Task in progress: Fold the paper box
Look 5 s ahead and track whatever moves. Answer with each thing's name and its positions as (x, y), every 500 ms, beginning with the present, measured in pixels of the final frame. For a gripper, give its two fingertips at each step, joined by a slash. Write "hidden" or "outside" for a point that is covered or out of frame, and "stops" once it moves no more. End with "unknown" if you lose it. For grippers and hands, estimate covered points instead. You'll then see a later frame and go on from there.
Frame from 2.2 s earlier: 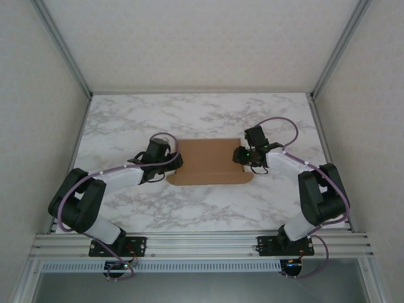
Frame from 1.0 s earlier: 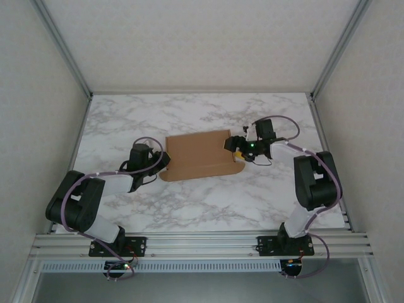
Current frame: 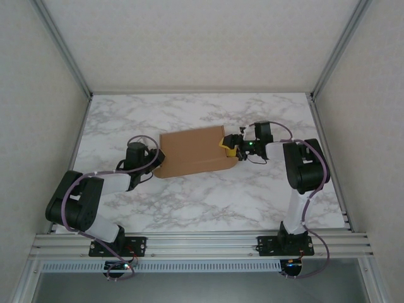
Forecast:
brown cardboard box: (194, 151) (196, 151) (198, 150) (200, 150) (201, 151) (205, 152) (200, 154) (199, 157) (202, 155) stops
robot's left gripper: (160, 156)/(162, 154) (159, 155)/(161, 153) (155, 159)/(161, 155) (172, 143)/(182, 146) (180, 157)/(189, 169) (181, 148)/(193, 158) (152, 146)/(164, 143) (156, 149)/(163, 146) (154, 149)/(162, 147) (156, 141)/(165, 138) (163, 143)/(170, 141)
robot's right gripper: (219, 145)/(224, 152) (215, 145)/(218, 153) (214, 150)/(218, 156) (218, 149)/(223, 156) (218, 152)/(223, 158) (219, 154)/(224, 160) (217, 158)/(221, 163) (216, 159)/(221, 164) (221, 157)/(229, 166) stops

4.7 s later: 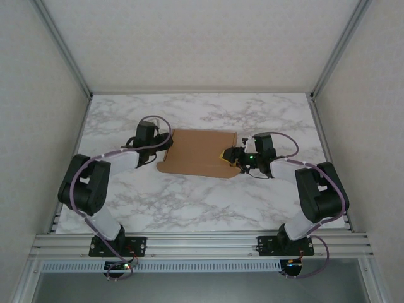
robot's left gripper: (160, 140)/(169, 138) (164, 142)/(169, 141) (163, 141)/(167, 141) (163, 141)/(167, 140) (160, 140)/(165, 139) (159, 140)/(165, 139) (161, 138)/(170, 137) (163, 142)/(172, 141) (183, 151)/(192, 161) (188, 153)/(194, 164) (188, 153)/(193, 160)
robot's right gripper: (221, 157)/(227, 164) (221, 158)/(227, 164) (223, 152)/(231, 161) (222, 149)/(229, 158) (220, 146)/(224, 154) (221, 148)/(224, 154) (220, 149)/(225, 155) (221, 151)/(225, 156) (221, 150)/(226, 155) stops

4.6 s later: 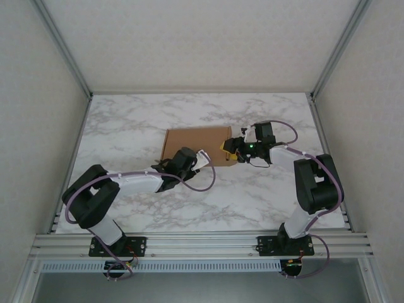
brown cardboard box: (196, 148) (196, 150) (195, 151) (194, 151) (190, 151) (186, 151) (186, 154) (192, 162) (196, 170) (197, 176) (197, 176)
robot's left gripper: (189, 154)/(194, 164) (187, 153)/(192, 162) (186, 155)/(192, 168) (185, 152)/(190, 165) (184, 148)/(189, 160) (184, 149)/(186, 158) (183, 152)/(185, 161) (191, 156)/(193, 167) (192, 173)/(193, 184) (197, 171)/(198, 181) (199, 167)/(201, 183)
robot's right gripper: (221, 149)/(226, 154) (220, 148)/(225, 154) (220, 153)/(225, 160) (220, 152)/(223, 159) (218, 152)/(220, 160) (217, 152)/(219, 160) (222, 146)/(226, 160) (240, 137)/(251, 146) (240, 142)/(248, 146) (227, 154)/(233, 157) (223, 163)/(228, 165)

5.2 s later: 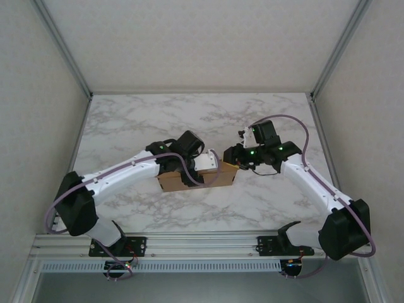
robot's left gripper: (198, 161)/(202, 179) (193, 145)/(200, 163) (193, 144)/(193, 144) (186, 157)/(187, 157) stops
robot's right gripper: (222, 160)/(227, 163) (221, 155)/(226, 158) (221, 156)/(226, 158) (221, 156)/(227, 159) (221, 156)/(230, 159) (232, 158)/(241, 160) (231, 162)/(240, 164) (234, 155)/(245, 157) (227, 154)/(237, 156) (223, 156)/(229, 159) (229, 146)/(237, 147)

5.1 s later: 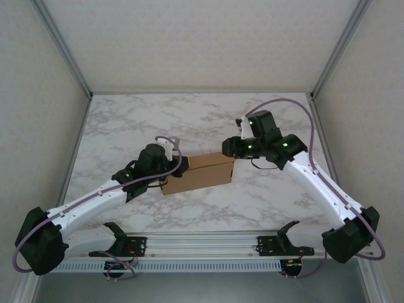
robot's left gripper: (188, 159)/(188, 159) (188, 159)/(188, 159) (176, 151)/(176, 151) (154, 164)/(154, 163) (153, 163)/(153, 163) (149, 164)/(149, 164) (151, 168)/(151, 168) (148, 165)/(148, 165) (139, 155)/(144, 151) (138, 144)/(147, 141) (140, 144)/(151, 146)
robot's right gripper: (223, 149)/(229, 150) (211, 159)/(216, 159) (211, 160)/(216, 160) (211, 160)/(215, 160) (211, 160)/(215, 160) (210, 160)/(215, 160) (210, 159)/(214, 160) (208, 159)/(215, 160) (210, 155)/(222, 154) (227, 149)/(238, 138) (241, 155)/(247, 144)

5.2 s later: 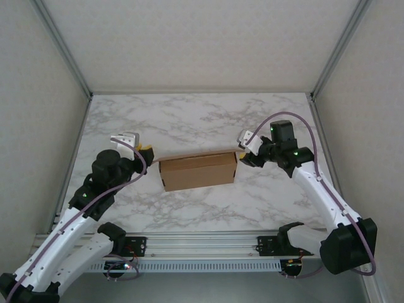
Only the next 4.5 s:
robot's left gripper: (141, 144)/(150, 146) (143, 144)/(152, 147) (144, 144)/(153, 146) (144, 143)/(153, 146) (144, 145)/(156, 148) (140, 144)/(153, 154) (147, 153)/(156, 166) (150, 156)/(155, 163) (147, 158)/(151, 163) (151, 157)/(152, 159)
robot's right gripper: (240, 155)/(245, 145) (238, 154)/(239, 150) (238, 154)/(239, 149) (239, 152)/(240, 147) (239, 151)/(239, 151) (237, 152)/(237, 152) (237, 154)/(237, 154) stops

